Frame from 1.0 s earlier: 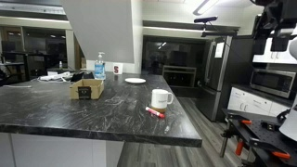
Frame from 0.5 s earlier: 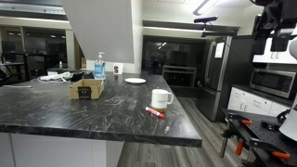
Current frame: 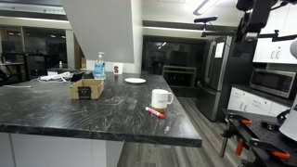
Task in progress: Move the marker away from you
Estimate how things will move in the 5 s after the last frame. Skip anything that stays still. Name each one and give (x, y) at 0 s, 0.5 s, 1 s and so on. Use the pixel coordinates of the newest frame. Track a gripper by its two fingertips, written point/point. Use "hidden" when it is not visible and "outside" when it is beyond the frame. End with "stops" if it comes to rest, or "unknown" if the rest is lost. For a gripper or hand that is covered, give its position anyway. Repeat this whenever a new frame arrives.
red and white marker: (155, 112) (155, 112) (155, 112) (155, 112) (155, 112) (155, 112) (155, 112) (151, 112) (145, 110) (136, 99) (128, 97)
gripper: (236, 57)/(244, 53) (206, 75)/(200, 77) (187, 92)/(176, 97) (174, 105)/(161, 111) (165, 110)/(153, 114) (166, 109)/(155, 113) (163, 113)/(154, 117) (158, 117)/(155, 118) (153, 116)/(150, 118) (142, 102)/(140, 103) (134, 99)/(132, 100)

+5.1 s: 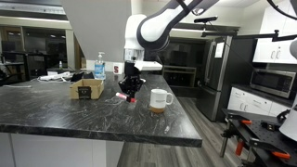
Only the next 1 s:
red and white marker: (126, 97) (123, 103) (121, 108)
gripper: (132, 101)/(129, 102) (128, 105)/(125, 106) (126, 110)/(124, 111)

